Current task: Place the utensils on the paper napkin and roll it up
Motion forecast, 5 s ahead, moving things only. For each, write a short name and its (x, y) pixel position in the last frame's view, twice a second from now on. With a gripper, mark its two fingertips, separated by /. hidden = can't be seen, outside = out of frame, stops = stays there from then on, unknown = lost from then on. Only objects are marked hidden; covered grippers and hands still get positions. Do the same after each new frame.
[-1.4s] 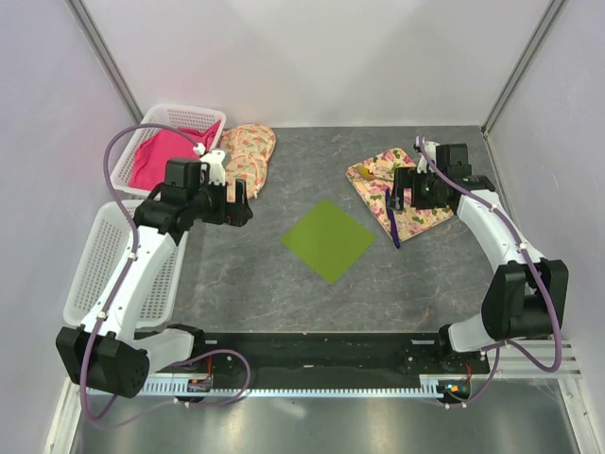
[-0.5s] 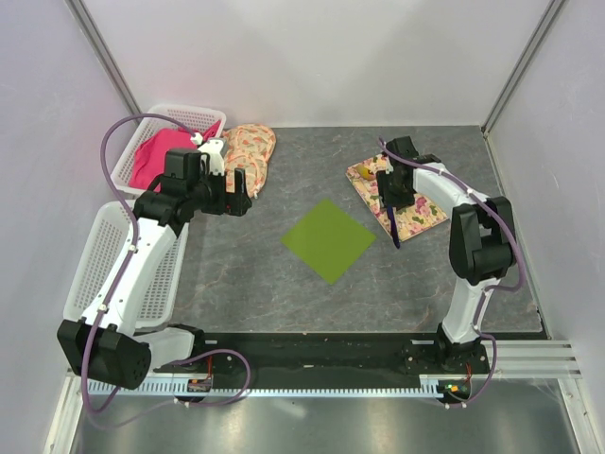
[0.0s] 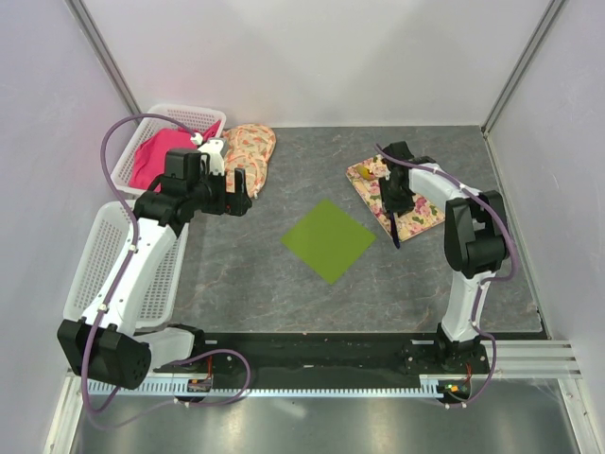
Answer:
dark blue knife: (391, 219) (391, 218) (391, 217) (390, 217) (358, 207) (333, 211) (324, 223) stops
robot's right gripper: (388, 216)/(398, 215) (391, 218)/(395, 218) (390, 218)/(397, 218) (390, 218)/(393, 218) (373, 201)/(376, 201) (324, 213)/(327, 213) (323, 222)/(326, 222) (324, 226)/(327, 226) (323, 226)/(327, 226) (318, 220)/(328, 220) (345, 166)/(369, 161)

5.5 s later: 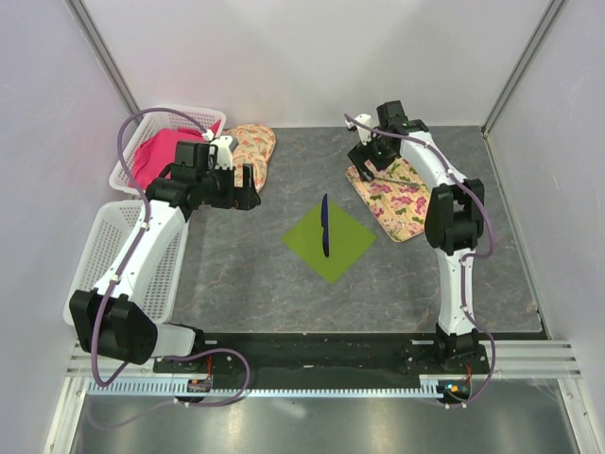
gold spoon: (388, 178) (388, 178) (388, 178) (387, 179) (376, 188) (351, 209) (339, 217) (335, 219) (332, 221) stops
robot's left gripper: (231, 198)/(259, 201) (231, 198)/(260, 201) (233, 199)/(261, 201) (233, 197)/(261, 200) (231, 191)/(260, 192) (230, 189)/(260, 188) stops
robot's right gripper: (364, 178)/(381, 162) (371, 189)/(388, 174) (382, 183)/(388, 179) (387, 184)/(387, 184) (387, 178)/(387, 178) (346, 211)/(346, 211) (341, 215)/(341, 215) (337, 221)/(337, 221) (334, 220)/(334, 220) stops

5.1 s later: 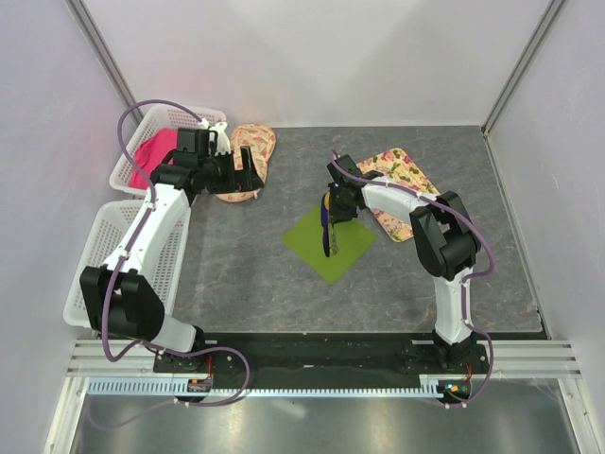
robot's left gripper: (234, 187)/(262, 184) (247, 177)/(269, 189) (316, 235)/(318, 265) (331, 275)/(329, 283) (331, 274)/(328, 286) (335, 275)/(332, 285) (334, 282)/(334, 282) (333, 286)/(333, 286) (336, 257)/(336, 257) (334, 248)/(334, 248) (334, 248)/(334, 248)
robot's right gripper: (331, 220)/(334, 221) (322, 192)/(345, 190) (345, 202)/(364, 205) (346, 202)/(364, 206) (346, 202)/(364, 206) (348, 201)/(366, 206) (348, 202)/(365, 208) (347, 206)/(364, 212) (347, 206)/(363, 213) (350, 210)/(358, 214) (343, 224)/(343, 224)

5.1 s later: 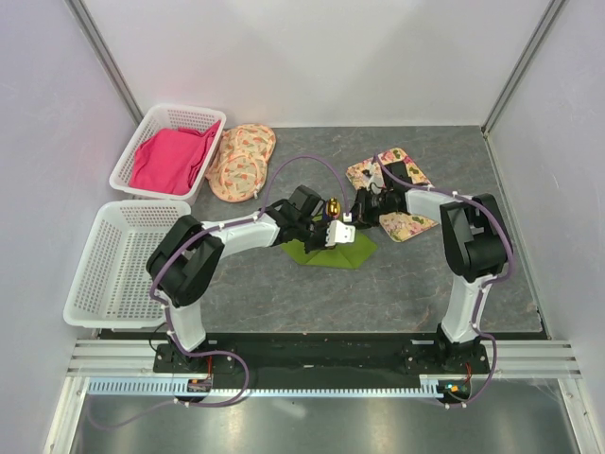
robot's left gripper: (334, 248)/(334, 248) (334, 243)/(334, 243) (333, 243)/(333, 243) (333, 242)/(333, 242) (332, 243)/(332, 243) (321, 220)/(325, 233) (319, 252)/(322, 255) (320, 256)/(322, 256) (311, 255)/(313, 254) (304, 258)/(308, 257) (307, 260)/(312, 259)
robot's right gripper: (341, 227)/(341, 227) (342, 236)/(342, 236) (341, 236)/(341, 236) (339, 238)/(339, 238) (339, 257)/(339, 257) stops

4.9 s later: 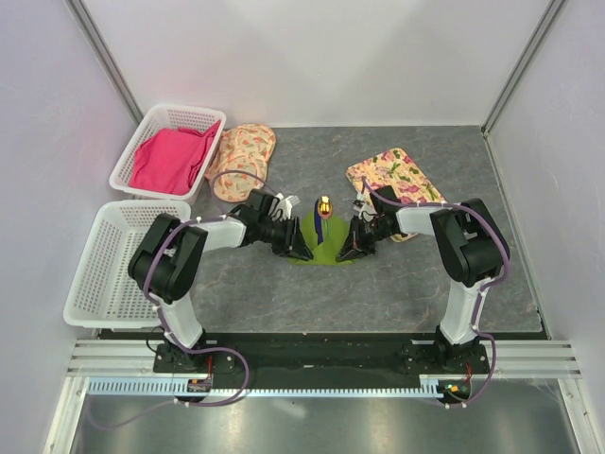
robot's left gripper: (308, 258)/(312, 257) (305, 263)/(307, 262) (306, 263)/(306, 263) (305, 263)/(305, 263) (305, 263)/(305, 263) (305, 263)/(305, 263) (305, 263)/(305, 263) (304, 263)/(304, 263) (304, 260)/(307, 259) (324, 243)/(325, 242) (327, 246)/(327, 246)

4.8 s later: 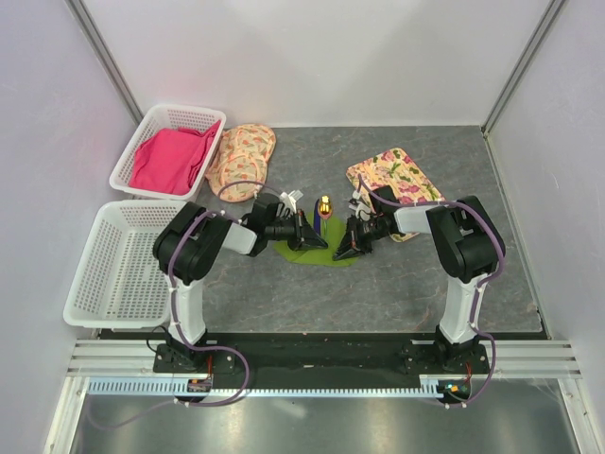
robot's right gripper: (334, 258)/(334, 258) (335, 257)/(335, 257) (350, 240)/(363, 244) (353, 242)/(371, 246) (340, 234)/(353, 241) (333, 225)/(345, 235) (339, 244)/(352, 254) (342, 238)/(355, 248) (347, 237)/(353, 241) (339, 242)/(339, 242) (327, 247)/(327, 247)

